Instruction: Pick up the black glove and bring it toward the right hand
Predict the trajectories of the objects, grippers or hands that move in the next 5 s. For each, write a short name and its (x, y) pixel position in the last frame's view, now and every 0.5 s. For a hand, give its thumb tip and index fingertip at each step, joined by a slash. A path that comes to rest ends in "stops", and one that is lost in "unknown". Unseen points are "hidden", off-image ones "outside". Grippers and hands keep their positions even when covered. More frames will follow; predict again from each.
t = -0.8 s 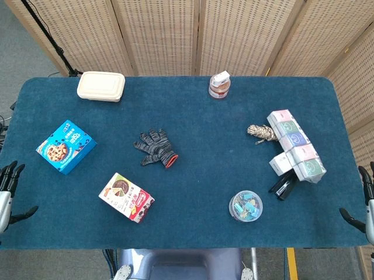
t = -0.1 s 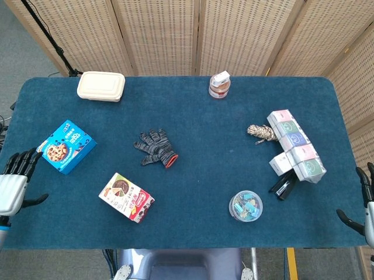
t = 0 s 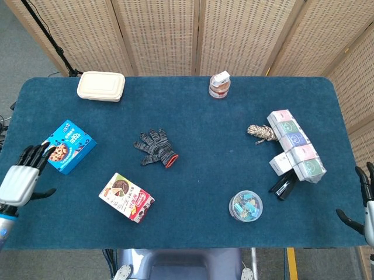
black knit glove with red cuff: (156, 148) (156, 148) (156, 148) (156, 149) (158, 149) (153, 147) (159, 141) (179, 139) (192, 144) (202, 150) (206, 151)
left robot hand: (56, 190)/(56, 148) (101, 168)/(118, 134) (139, 159)/(162, 133) (154, 161)/(176, 137) (156, 159)/(172, 143) (151, 156)/(163, 144) (156, 150)/(167, 138) (177, 145)/(188, 135) (190, 151)/(201, 140) (200, 157)/(210, 146) (204, 158)/(214, 147)
right robot hand: (337, 209)/(356, 167) (343, 206)/(364, 164) (347, 205)/(368, 163) (349, 204)/(371, 163) (351, 205)/(373, 163) (346, 206)/(367, 164) (318, 205)/(324, 162) (272, 206)/(255, 172) (247, 203)/(226, 173) (231, 200)/(210, 171) (227, 199)/(208, 169)

